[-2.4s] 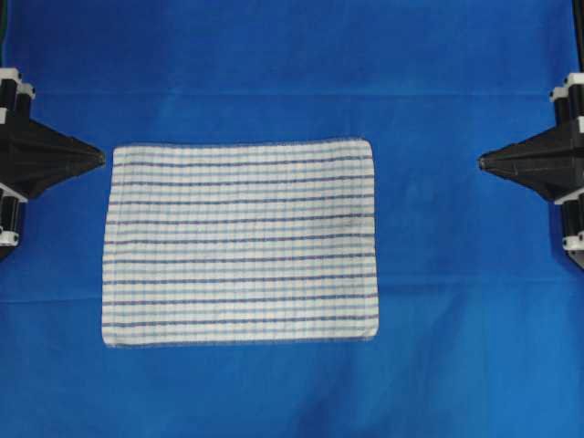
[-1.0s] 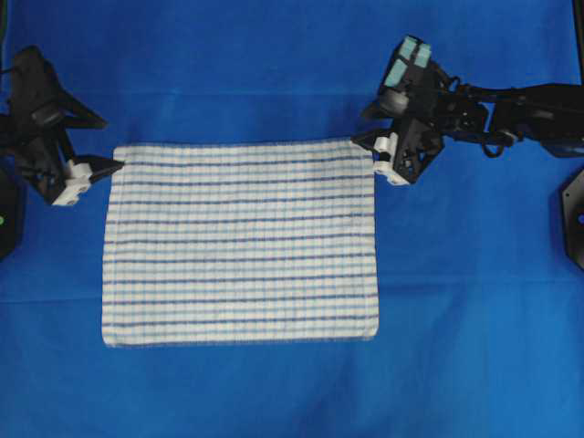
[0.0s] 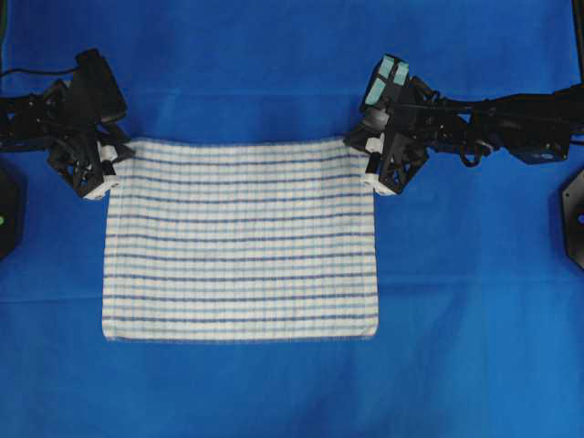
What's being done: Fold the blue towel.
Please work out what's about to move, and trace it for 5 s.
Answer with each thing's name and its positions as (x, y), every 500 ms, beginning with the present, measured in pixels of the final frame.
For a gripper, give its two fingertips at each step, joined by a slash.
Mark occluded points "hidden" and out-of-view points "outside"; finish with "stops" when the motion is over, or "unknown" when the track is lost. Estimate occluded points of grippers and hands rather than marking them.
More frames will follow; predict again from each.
blue-striped white towel: (241, 241) (241, 241) (241, 247) (240, 273) (240, 280) (240, 286) stops
robot's left gripper: (125, 141)/(131, 155) (123, 150)/(125, 155) (122, 169)/(123, 173) (113, 250)/(113, 255) (111, 308)/(111, 313) (111, 316)/(111, 322) (111, 314)/(110, 324) (115, 260)/(115, 311) (115, 220)/(122, 268) (112, 218)/(120, 257) (114, 237)/(115, 241)
robot's right gripper: (350, 151)/(355, 137) (346, 145)/(351, 131) (345, 165)/(350, 149) (351, 255)/(352, 238) (363, 309)/(362, 291) (362, 325)/(360, 306) (354, 334)/(352, 310) (351, 313)/(351, 259) (353, 272)/(360, 222) (357, 268)/(365, 222) (359, 254)/(361, 238)

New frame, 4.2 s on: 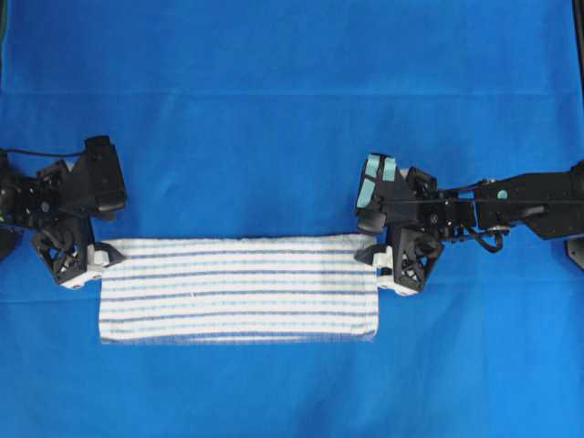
blue-striped white towel: (239, 289) (239, 288) (238, 286) (242, 278) (250, 259) (273, 203) (302, 190) (341, 189) (352, 190) (325, 187) (308, 185)
robot's left gripper: (113, 215)/(122, 261) (113, 235)/(115, 242) (112, 236)/(113, 241) (111, 230)/(112, 235) (127, 239)/(127, 244) (194, 280)/(193, 286) (279, 307)/(278, 313) (356, 296)/(355, 302) (367, 299)/(366, 305) (292, 302)/(291, 308) (285, 298)/(285, 304)
robot's right gripper: (356, 269)/(365, 221) (359, 254)/(362, 235) (358, 254)/(361, 237) (367, 243)/(369, 225) (363, 218)/(367, 200) (342, 114)/(350, 97) (308, 46)/(317, 29) (360, 54)/(369, 37) (356, 54)/(365, 37) (307, 47)/(315, 30) (300, 53)/(307, 36)

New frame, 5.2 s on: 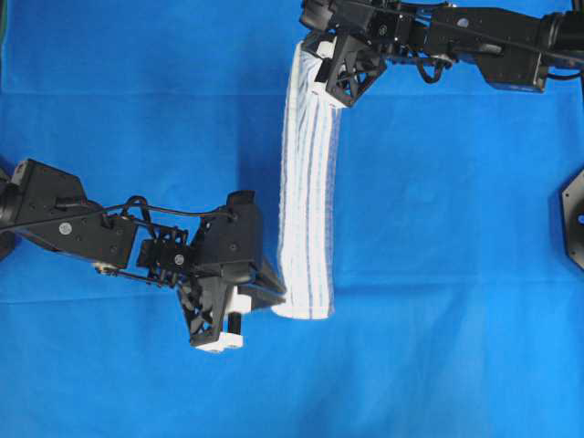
blue-striped white towel: (308, 185) (284, 189) (284, 189) (284, 189) (284, 189) (284, 190) (284, 189) (286, 180) (284, 190) (283, 216) (283, 232)
robot's left gripper: (286, 291)/(286, 303) (266, 245)/(264, 292) (236, 102)/(247, 146) (218, 81)/(231, 124) (224, 32)/(251, 80) (246, 37)/(274, 77) (260, 58)/(267, 69) (267, 54)/(269, 58) (265, 74)/(267, 79) (256, 182)/(256, 187) (245, 260)/(245, 266)
robot's right gripper: (300, 53)/(307, 36) (308, 65)/(326, 18) (367, 85)/(385, 36) (375, 102)/(392, 54) (344, 71)/(371, 25) (326, 84)/(352, 45) (326, 86)/(335, 71) (329, 65)/(339, 50) (330, 86)/(338, 70) (326, 180)/(330, 161) (326, 253)/(327, 232)

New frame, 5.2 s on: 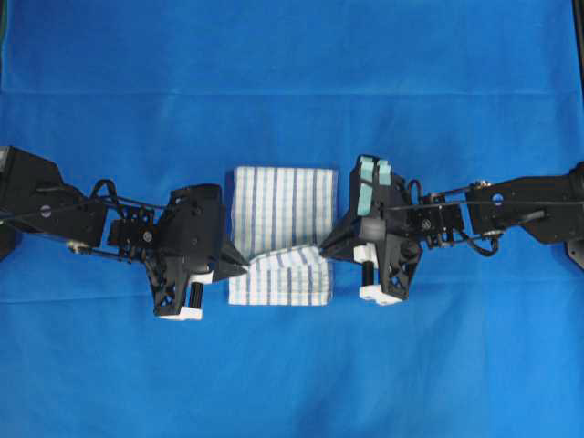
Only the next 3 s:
robot's left gripper: (245, 266)/(244, 271) (246, 268)/(244, 279) (240, 262)/(234, 298) (195, 224)/(185, 266) (104, 162)/(98, 208) (77, 162)/(73, 206) (77, 163)/(73, 206)
robot's right gripper: (325, 261)/(327, 241) (320, 279)/(321, 258) (320, 304)/(320, 252) (357, 273)/(354, 213) (469, 220)/(465, 155) (498, 213)/(497, 154) (492, 212)/(492, 154)

